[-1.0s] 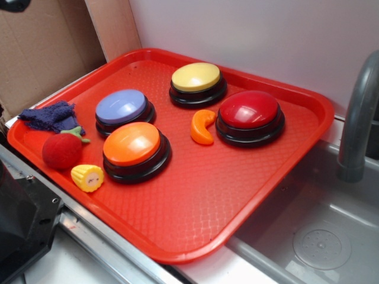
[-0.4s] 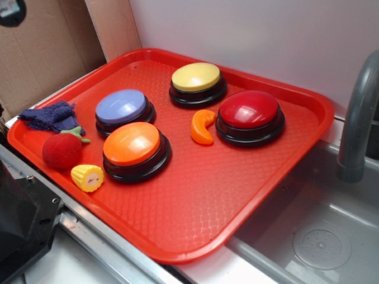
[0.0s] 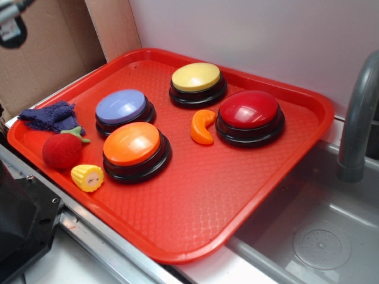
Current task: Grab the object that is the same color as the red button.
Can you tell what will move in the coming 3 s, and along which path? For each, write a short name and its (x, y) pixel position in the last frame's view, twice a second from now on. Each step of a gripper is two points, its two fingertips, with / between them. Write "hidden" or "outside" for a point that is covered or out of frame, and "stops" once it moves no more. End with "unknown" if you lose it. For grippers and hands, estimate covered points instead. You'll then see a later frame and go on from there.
red plush tomato: (63, 150) (63, 150) (63, 150) (63, 150) (62, 147) (59, 142) (53, 132)
robot's right gripper: outside/(20, 41) (13, 66)/(25, 84) (28, 107)/(42, 127) (41, 131)/(57, 152) (46, 141)/(64, 161) (46, 149)/(56, 162) (45, 145)/(53, 155)

